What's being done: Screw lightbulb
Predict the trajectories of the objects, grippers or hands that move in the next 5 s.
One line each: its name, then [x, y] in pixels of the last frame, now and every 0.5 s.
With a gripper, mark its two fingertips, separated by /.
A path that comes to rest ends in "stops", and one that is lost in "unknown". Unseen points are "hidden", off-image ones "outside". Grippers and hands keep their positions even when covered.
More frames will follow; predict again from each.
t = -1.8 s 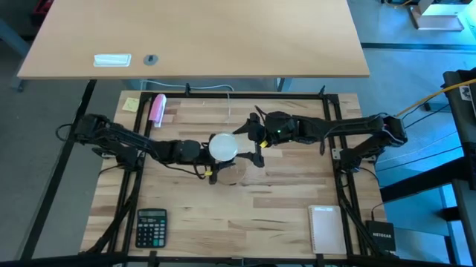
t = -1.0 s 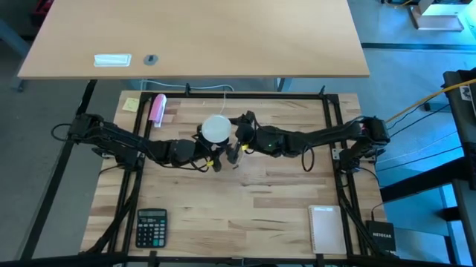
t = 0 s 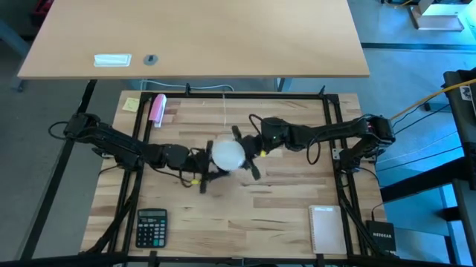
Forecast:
white lightbulb: [228, 155] [230, 154] [223, 133] [222, 123] [228, 140] [234, 155] [230, 138] [226, 125] [223, 119] [220, 113] [220, 126]
lamp socket with round wooden base: [222, 175] [221, 176] [220, 156] [217, 150] [216, 165] [217, 178] [219, 163] [219, 152] [217, 147] [215, 142] [219, 150]
robot's left gripper: [231, 165]/[231, 171] [231, 171]/[230, 177] [228, 147]/[230, 153] [223, 135]/[226, 141] [225, 141]/[228, 146] [230, 177]/[228, 183] [232, 167]/[231, 173] [221, 129]/[224, 134] [219, 128]/[223, 133] [219, 128]/[223, 133] [221, 136]/[225, 141]
robot's right gripper: [222, 167]/[219, 159] [223, 169]/[219, 161] [227, 151]/[230, 131] [213, 133]/[219, 118] [212, 138]/[213, 130] [226, 177]/[221, 169] [221, 167]/[215, 150] [223, 133]/[230, 116] [212, 124]/[221, 110] [213, 123]/[219, 111] [212, 130]/[215, 122]

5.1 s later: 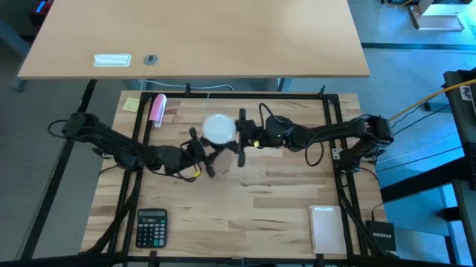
white lightbulb: [219, 129] [229, 131] [239, 133] [246, 138] [252, 144] [259, 151] [262, 154] [264, 156] [266, 157] [269, 163] [272, 171]
robot's left gripper: [223, 142]/[226, 147] [229, 174]/[227, 180] [229, 153]/[230, 160] [239, 138]/[241, 143] [239, 142]/[242, 151] [222, 145]/[224, 154] [207, 152]/[209, 161] [207, 153]/[210, 162] [198, 139]/[200, 149] [190, 137]/[191, 146] [190, 143]/[190, 152]
robot's right gripper: [214, 134]/[215, 126] [229, 173]/[223, 165] [233, 158]/[229, 149] [244, 145]/[244, 136] [262, 146]/[262, 138] [265, 154]/[266, 147] [271, 162]/[272, 155] [270, 163]/[271, 150] [279, 156]/[280, 147] [288, 144]/[288, 144] [294, 145]/[294, 143]

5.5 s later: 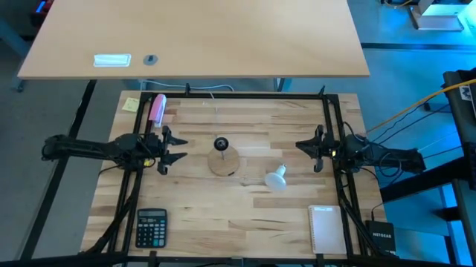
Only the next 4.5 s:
white lightbulb: [276, 179] [284, 182] [287, 182] [284, 182] [277, 179] [269, 172] [267, 167] stops

